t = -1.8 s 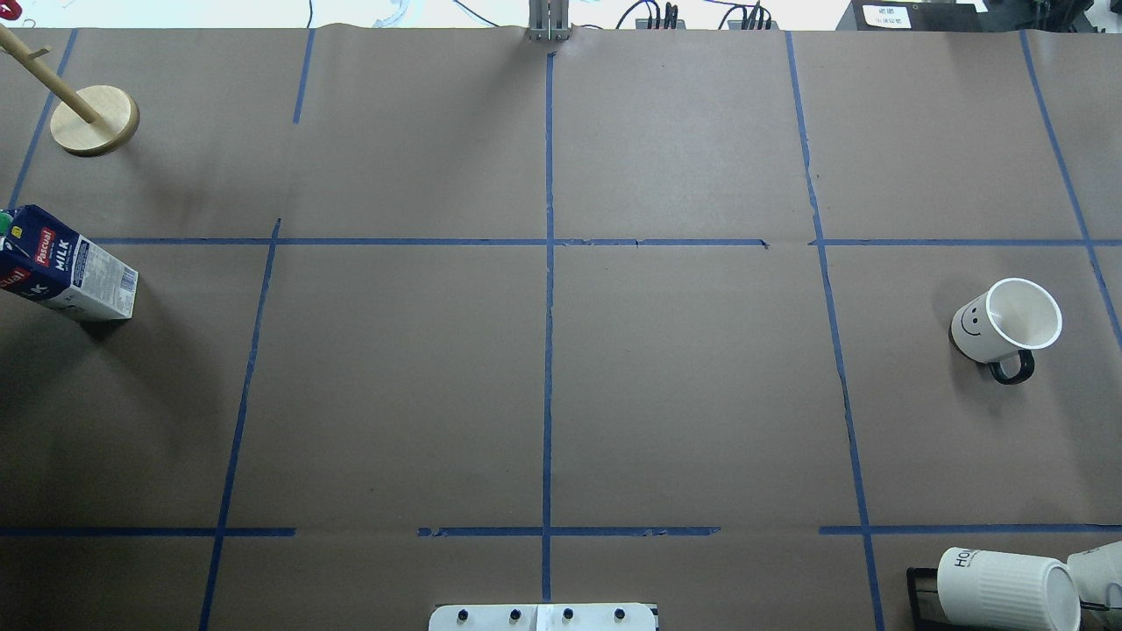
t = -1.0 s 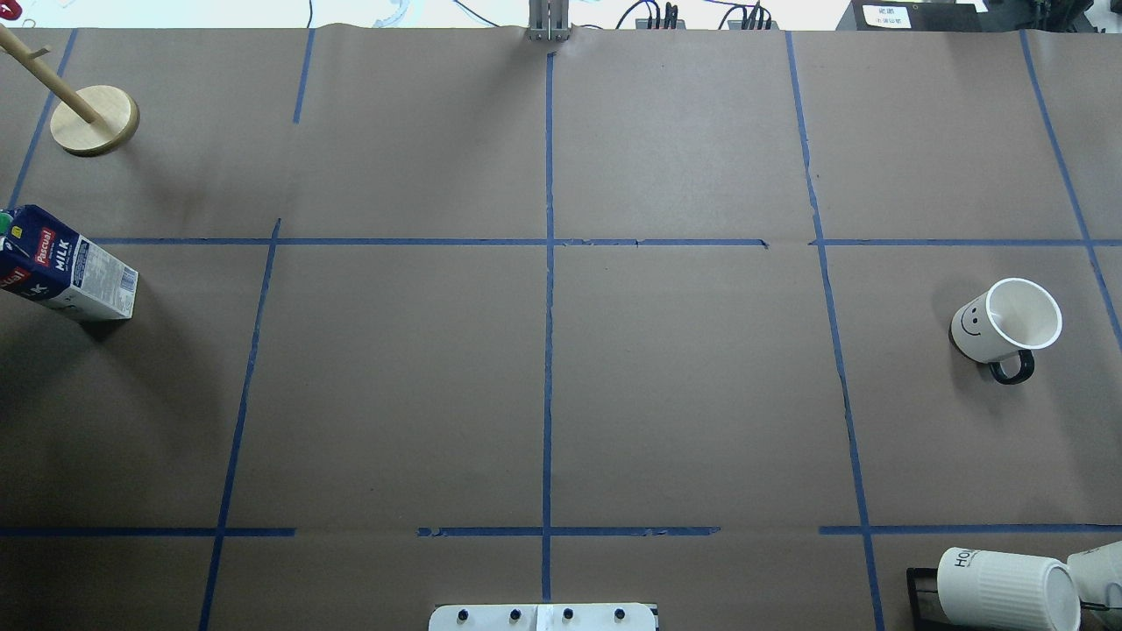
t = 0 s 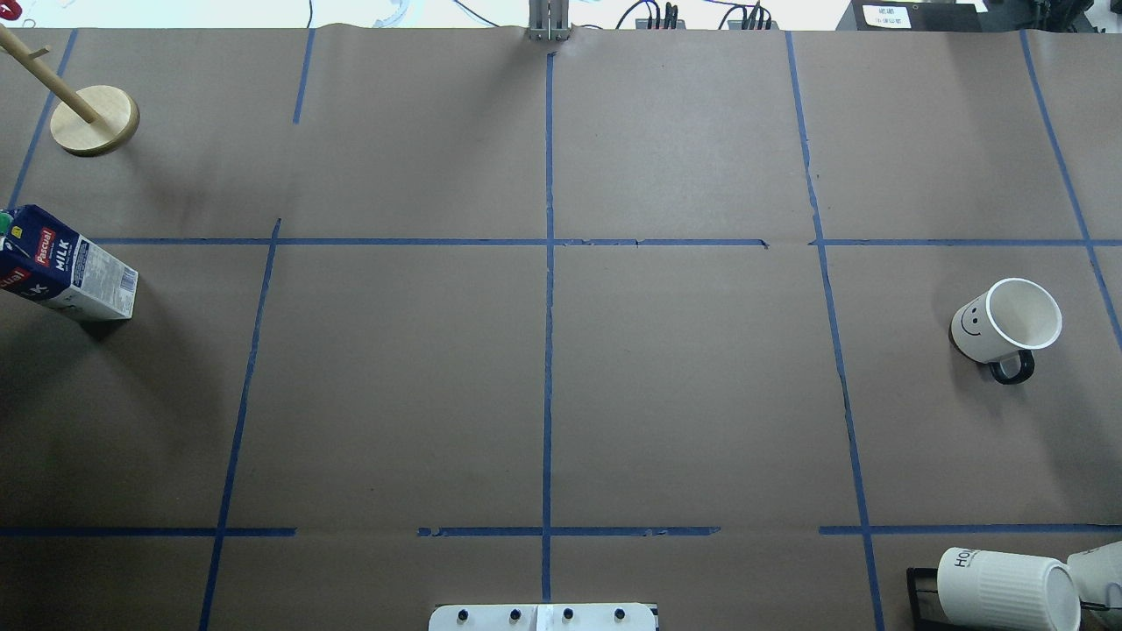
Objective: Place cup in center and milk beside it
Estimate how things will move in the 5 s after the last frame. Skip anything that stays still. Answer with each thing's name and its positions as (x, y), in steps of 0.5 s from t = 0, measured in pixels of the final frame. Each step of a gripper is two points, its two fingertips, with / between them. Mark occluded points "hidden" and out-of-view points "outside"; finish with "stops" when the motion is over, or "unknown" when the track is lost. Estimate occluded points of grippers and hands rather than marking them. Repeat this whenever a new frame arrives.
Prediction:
white smiley mug with black handle: (1006, 324) (1006, 324) (1006, 324) (1006, 324) (1006, 324) (1006, 324) (995, 311) (932, 272) (770, 228) (627, 244) (581, 274)
robot's right gripper: outside outside (1060, 287)/outside (1038, 301)/(1104, 305) (1016, 314)/(1081, 316) (1011, 317)/(1064, 319) (1025, 315)/(1030, 315) (985, 266)/(990, 267) (802, 240)/(807, 242) (647, 259)/(652, 261) (612, 288)/(616, 290)

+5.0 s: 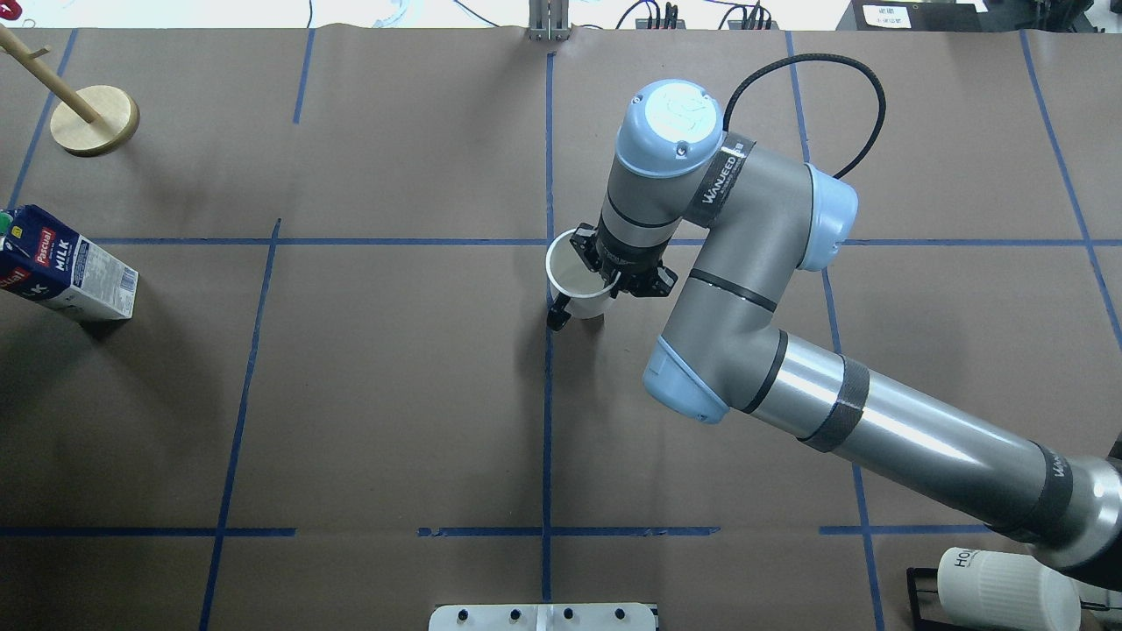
white smiley mug with black handle: (580, 275) (569, 286) (574, 295) stops
robot's left gripper: outside outside outside outside outside outside outside outside/(18, 232) outside/(36, 230) outside/(43, 232) outside/(53, 241)
robot's right gripper: (612, 288)/(615, 290) (601, 299)/(605, 301) (594, 303)/(602, 307) (577, 289)/(618, 310) (585, 259)/(645, 292) (609, 242)/(671, 277) (652, 231)/(719, 262) (683, 203)/(752, 235) (711, 195)/(783, 226) (728, 186)/(800, 217) (738, 184)/(810, 216)

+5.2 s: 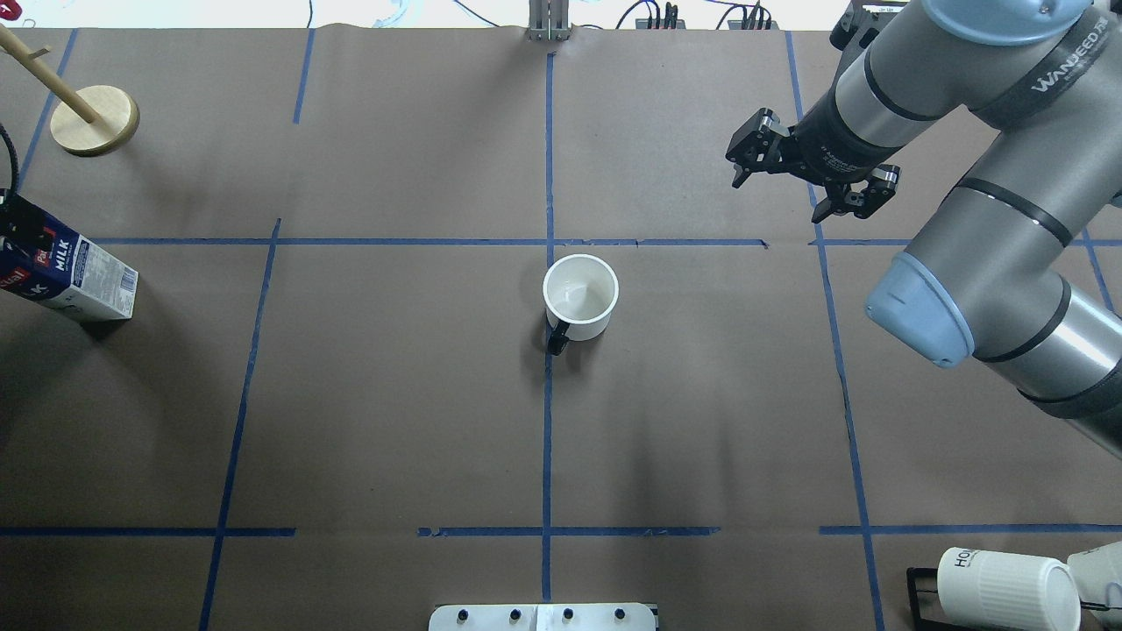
blue and white milk carton: (65, 265) (63, 262) (147, 262) (241, 264) (339, 266) (441, 268) (489, 270) (507, 268) stops
robot's left gripper: outside/(53, 241) (8, 245)/(40, 242) (15, 222)/(49, 219) (122, 189)/(159, 186) (324, 242)/(358, 239) (417, 239)/(450, 236) (471, 241)/(503, 238) (485, 238)/(517, 235) (470, 234)/(528, 228) (459, 231)/(535, 223) (374, 218)/(458, 213)
robot's right gripper: (739, 183)/(811, 215) (739, 183)/(811, 214) (758, 174)/(830, 205) (867, 185)/(944, 201) (1016, 192)/(1092, 191) (1047, 197)/(1120, 193) (1050, 195)/outside (1050, 194)/outside (1049, 193)/outside (1049, 192)/outside (1065, 198)/outside

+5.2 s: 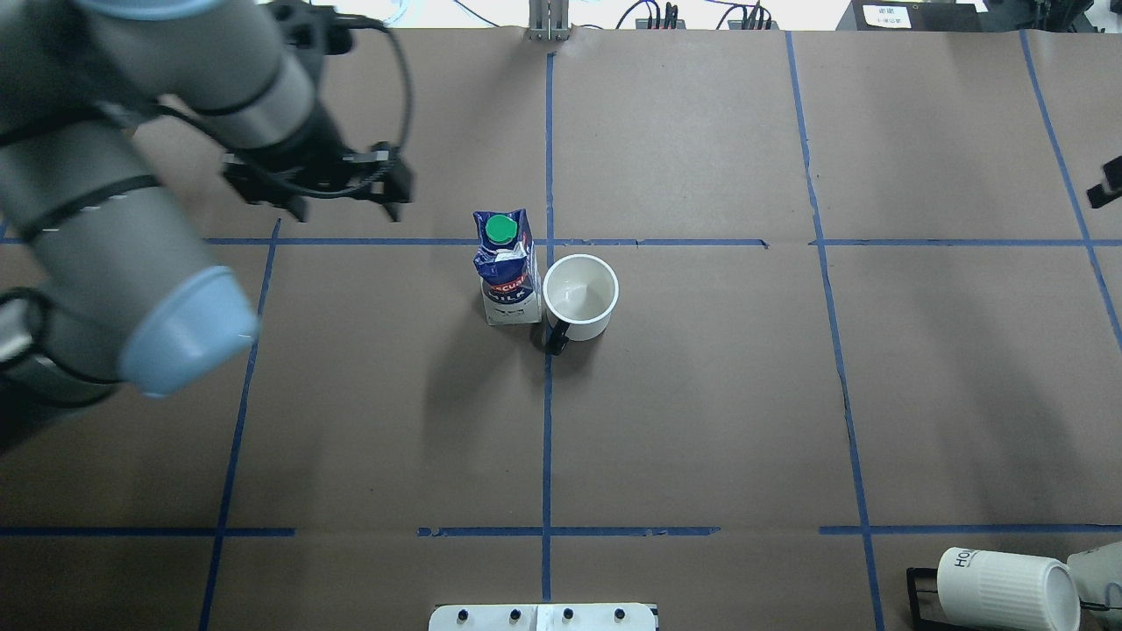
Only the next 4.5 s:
robot's left gripper: (308, 213)/(392, 213) (55, 196)/(134, 212) outside outside outside outside stops
robot's right gripper: (1094, 203)/outside outside outside outside stops

